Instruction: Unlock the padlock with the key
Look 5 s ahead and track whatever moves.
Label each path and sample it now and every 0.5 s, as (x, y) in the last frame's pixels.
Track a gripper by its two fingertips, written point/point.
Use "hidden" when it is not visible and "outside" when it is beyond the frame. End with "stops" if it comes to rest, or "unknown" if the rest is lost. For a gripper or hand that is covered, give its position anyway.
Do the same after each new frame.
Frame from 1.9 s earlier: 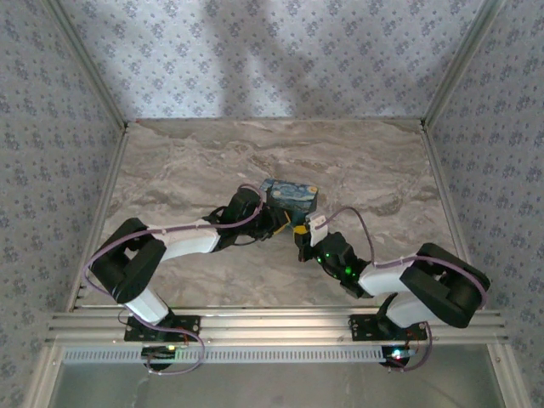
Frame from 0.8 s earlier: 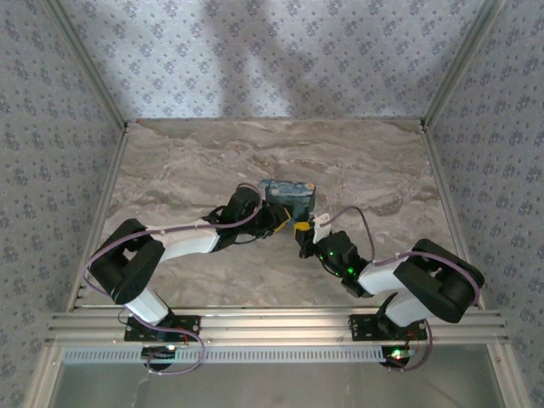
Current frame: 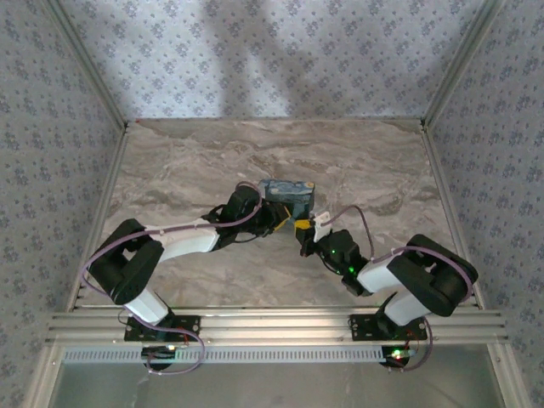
robot's right gripper: (296, 223)/(297, 223) (293, 221)/(294, 221) (292, 219)/(293, 219) (290, 221)/(291, 221) (291, 220)/(291, 220) (293, 229)/(293, 228) (294, 233)/(295, 233) stops

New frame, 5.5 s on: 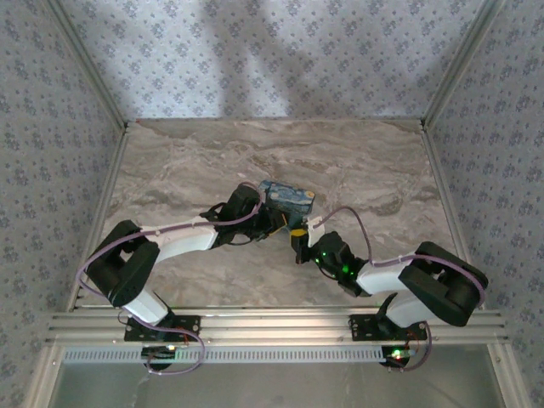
robot's left gripper: (280, 227)/(285, 224) (280, 227)/(285, 224) (280, 227)/(285, 224) (281, 226)/(286, 223) (281, 223)/(285, 220) (282, 221)/(286, 218) (282, 219)/(286, 216) (281, 232)/(288, 226) (267, 233)/(279, 222) (272, 234)/(279, 224) (278, 234)/(282, 227)
robot's right gripper: (291, 233)/(292, 233) (291, 233)/(291, 233) (290, 234)/(291, 234) (291, 231)/(292, 231) (292, 226)/(292, 226) (291, 223)/(292, 223) (288, 220)/(289, 219) (288, 231)/(289, 231) (286, 237)/(287, 237) stops

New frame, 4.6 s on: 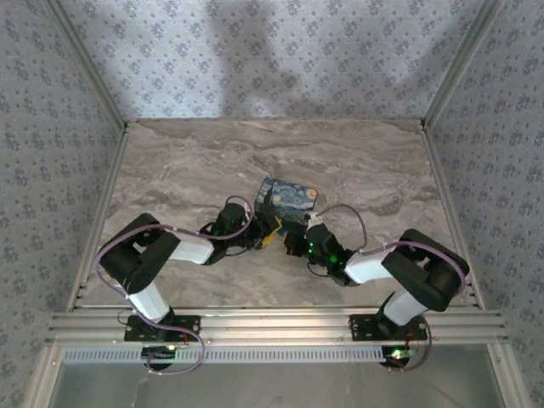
robot's left gripper: (274, 234)/(280, 225) (278, 234)/(282, 228) (281, 229)/(282, 228) (282, 228)/(283, 226) (283, 228)/(284, 227) (283, 228)/(284, 226) (283, 228)/(284, 227) (283, 227)/(284, 226) (284, 226)/(285, 225) (283, 229)/(287, 223) (279, 230)/(284, 223)
robot's right gripper: (286, 235)/(286, 235) (285, 234)/(286, 234) (285, 231)/(288, 233) (298, 227)/(309, 230) (290, 241)/(306, 226) (285, 245)/(295, 226) (285, 239)/(292, 227) (289, 232)/(291, 229) (293, 227)/(294, 227) (291, 228)/(292, 227) (289, 232)/(290, 231)

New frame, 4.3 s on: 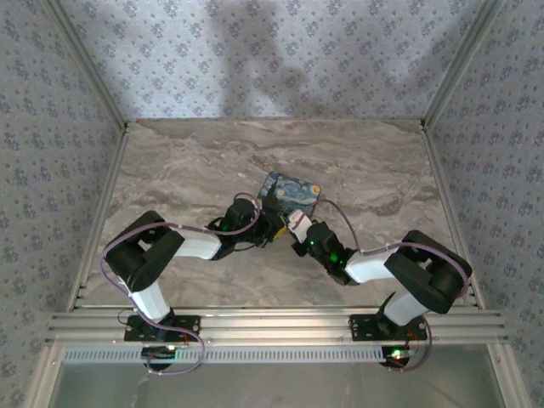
robot's left gripper: (285, 228)/(286, 225) (280, 230)/(285, 222) (279, 229)/(285, 222) (282, 228)/(285, 224) (283, 227)/(284, 226) (283, 227)/(286, 224) (271, 223)/(279, 215) (236, 204)/(249, 193) (252, 196)/(266, 190) (258, 204)/(271, 200) (258, 206)/(271, 201)
robot's right gripper: (293, 225)/(293, 225) (289, 232)/(290, 231) (288, 232)/(289, 231) (286, 230)/(287, 230) (287, 230)/(287, 229) (289, 228)/(289, 227) (290, 228)/(291, 228) (289, 234)/(295, 234) (294, 224)/(303, 224) (293, 212)/(304, 212) (290, 216)/(300, 216)

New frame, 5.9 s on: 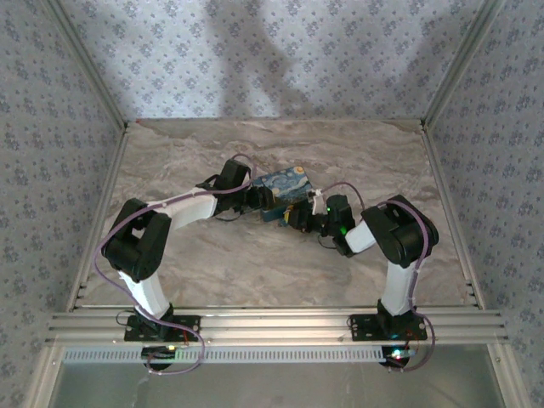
small blue padlock: (286, 221) (291, 219) (297, 216) (304, 213) (310, 231) (312, 260) (316, 262) stops
small silver key: (281, 226) (287, 224) (293, 222) (301, 219) (306, 237) (310, 266) (317, 269) stops
robot's left gripper: (258, 206)/(271, 201) (258, 206)/(271, 201) (258, 206)/(271, 202) (254, 209)/(269, 204) (228, 200)/(249, 194) (201, 208)/(224, 200) (194, 207)/(217, 198) (162, 196)/(189, 187) (156, 195)/(185, 191) (159, 196)/(187, 196) (155, 195)/(183, 193)
robot's right gripper: (285, 215)/(289, 215) (289, 215)/(289, 215) (294, 213)/(295, 213) (308, 210)/(309, 210) (316, 220)/(316, 220) (313, 260)/(314, 260) (320, 243)/(330, 245) (353, 204)/(381, 209) (366, 207)/(395, 211) (362, 196)/(390, 198) (361, 195)/(389, 196)

